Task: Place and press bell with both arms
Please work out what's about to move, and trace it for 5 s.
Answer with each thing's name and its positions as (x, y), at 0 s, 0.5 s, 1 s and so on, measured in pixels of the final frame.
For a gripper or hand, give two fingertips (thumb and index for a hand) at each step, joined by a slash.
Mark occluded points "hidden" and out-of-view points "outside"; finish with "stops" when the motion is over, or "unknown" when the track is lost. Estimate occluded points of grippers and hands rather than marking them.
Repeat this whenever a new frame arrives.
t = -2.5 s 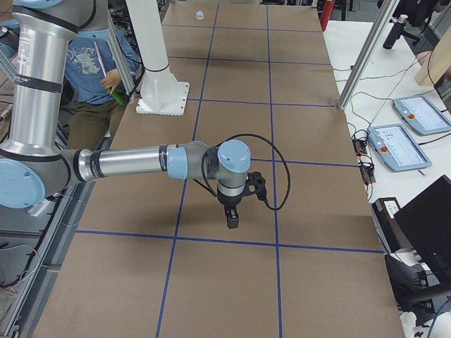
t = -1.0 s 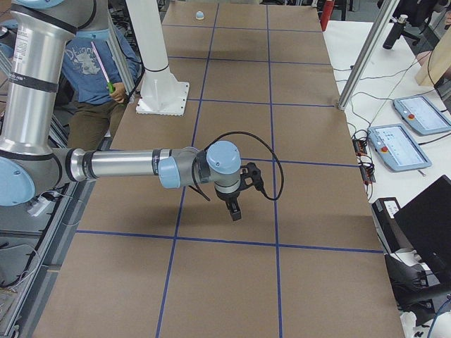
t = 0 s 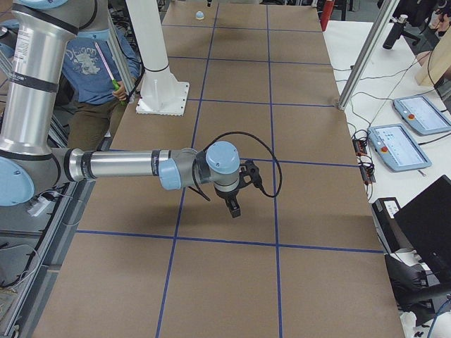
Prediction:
hand on the right: (115, 85)/(113, 94) (114, 86)/(115, 94) (113, 86)/(116, 94) (112, 87)/(116, 94) (112, 89)/(115, 96) (111, 90)/(114, 96) (109, 89)/(112, 95) (108, 88)/(110, 93) (107, 88)/(110, 93) (108, 91)/(112, 96) (109, 93)/(114, 97)
robot's left gripper: (205, 4)/(205, 9) (199, 8)/(202, 12) (196, 9)/(200, 13) (197, 10)/(201, 13) (206, 13)/(208, 16) (202, 16)/(203, 21) (196, 13)/(196, 18) stops

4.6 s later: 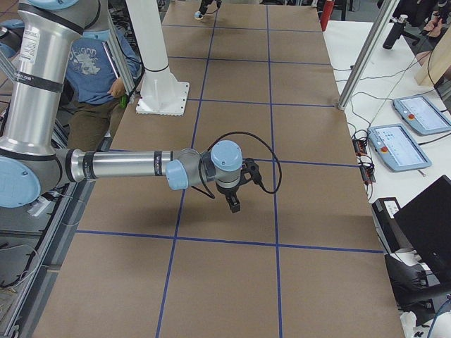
small light-blue bell: (199, 15) (199, 15) (199, 15) (199, 15) (199, 15) (199, 15) (198, 15) (210, 20) (227, 26) (244, 33) (244, 51)
hand on the right: (109, 92)/(113, 96) (110, 93)/(114, 98) (111, 94)/(115, 99) (112, 95)/(116, 101) (113, 96)/(117, 103) (114, 97)/(120, 104) stops
robot's left gripper: (197, 14)/(197, 20) (197, 14)/(197, 20) (196, 14)/(196, 20) (196, 14)/(196, 20) (196, 15)/(196, 20) (195, 16)/(195, 20) (194, 15)/(194, 18) (203, 17)/(203, 20) (224, 22)/(224, 26) (240, 32)/(241, 37) (241, 53)/(242, 59)

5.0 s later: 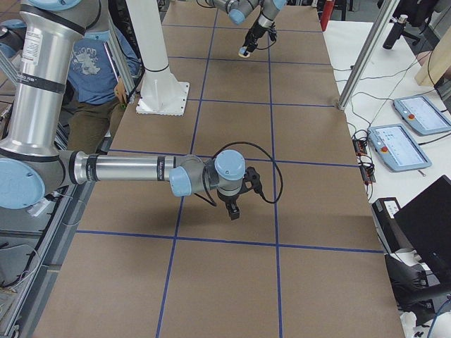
small light-blue bell: (245, 53) (247, 72) (249, 90) (249, 97) (249, 99) stops
robot's left gripper: (241, 54)/(242, 60) (243, 78)/(244, 85) (246, 90)/(247, 97) (246, 95)/(247, 102) (245, 96)/(246, 104) (247, 92)/(249, 102) (251, 70)/(252, 78) (247, 46)/(246, 52) (246, 38)/(245, 45) stops
robot's right gripper: (224, 193)/(232, 214) (224, 193)/(232, 214) (224, 193)/(232, 214) (223, 194)/(231, 216) (223, 194)/(231, 216) (231, 188)/(238, 209) (252, 160)/(256, 180) (254, 120)/(255, 135) (247, 98)/(247, 99) stops

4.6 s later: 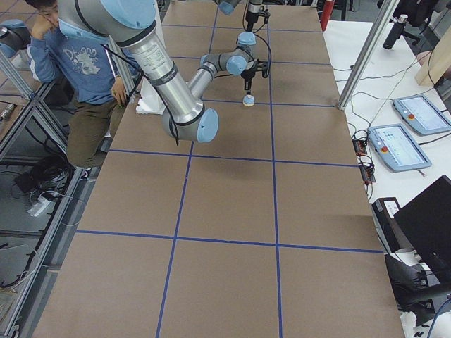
robot's left gripper: (246, 38)/(244, 45) (246, 38)/(244, 45) (246, 39)/(244, 45) (246, 39)/(244, 45) (247, 37)/(245, 43) (250, 29)/(247, 35) (249, 14)/(246, 20) outside/(244, 4) stops
robot's right gripper: (248, 94)/(248, 94) (248, 97)/(248, 97) (248, 96)/(248, 96) (248, 94)/(248, 94) (248, 110)/(248, 110) (248, 132)/(248, 145) (244, 169)/(246, 188) (239, 199)/(242, 223) (236, 202)/(240, 227) stops

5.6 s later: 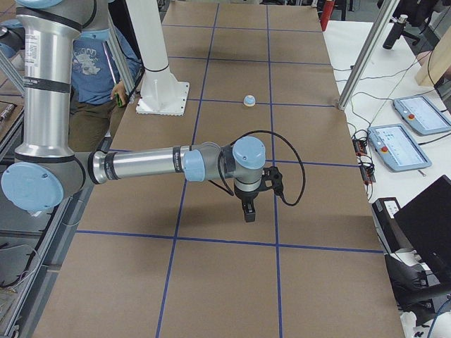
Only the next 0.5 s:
hand on the right: (111, 97)/(121, 103) (106, 89)/(112, 101)

